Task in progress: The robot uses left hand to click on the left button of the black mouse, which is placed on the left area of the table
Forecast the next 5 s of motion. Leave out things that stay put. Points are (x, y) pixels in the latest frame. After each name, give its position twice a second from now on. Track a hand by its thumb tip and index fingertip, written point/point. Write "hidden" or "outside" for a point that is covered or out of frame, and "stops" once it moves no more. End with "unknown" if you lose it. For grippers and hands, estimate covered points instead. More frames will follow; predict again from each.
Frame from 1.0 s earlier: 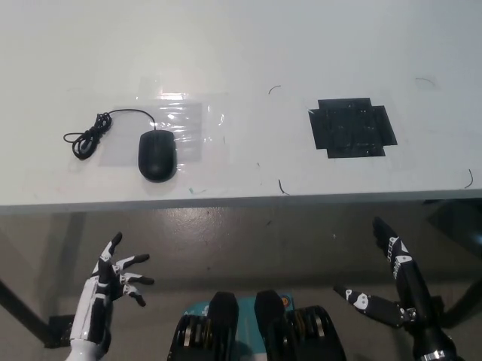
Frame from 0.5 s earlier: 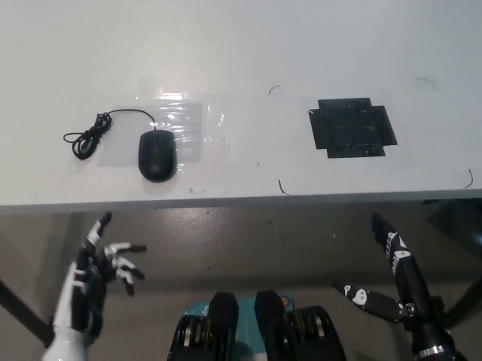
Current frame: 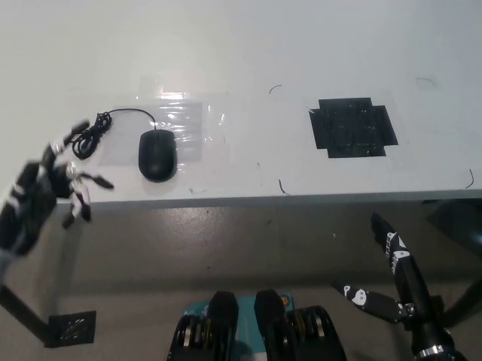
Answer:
left robot hand: (87, 123)/(113, 187) (96, 49)/(139, 58) (142, 36)/(150, 69) (142, 46)/(130, 81) (154, 74)/(133, 108) (168, 107)/(141, 147) (171, 88)/(142, 125) (168, 61)/(138, 98) (183, 80)/(151, 114) (194, 96)/(159, 126) (189, 99)/(154, 129)
right robot hand: (332, 284)/(374, 214) (334, 287)/(375, 219) (337, 294)/(378, 224) (342, 290)/(382, 220) (340, 290)/(382, 220) (340, 291)/(381, 220) (340, 291)/(380, 220) (339, 291)/(379, 220) (338, 293)/(376, 221) stops

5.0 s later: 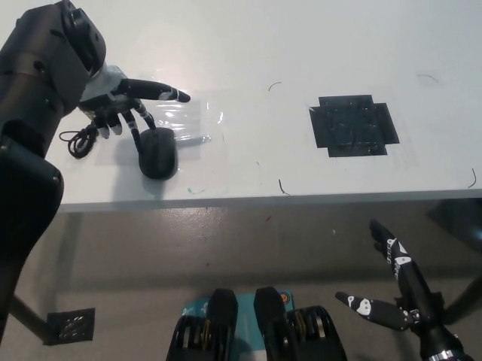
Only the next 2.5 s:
left robot hand: (189, 99)/(154, 129) (186, 109)/(150, 137) (187, 112)/(152, 140) (194, 2)/(182, 43) (192, 71)/(185, 129) (188, 337)/(225, 332)
right robot hand: (336, 295)/(372, 221) (334, 296)/(370, 222) (334, 296)/(370, 221) (337, 297)/(373, 223) (338, 308)/(372, 235) (340, 326)/(373, 253)

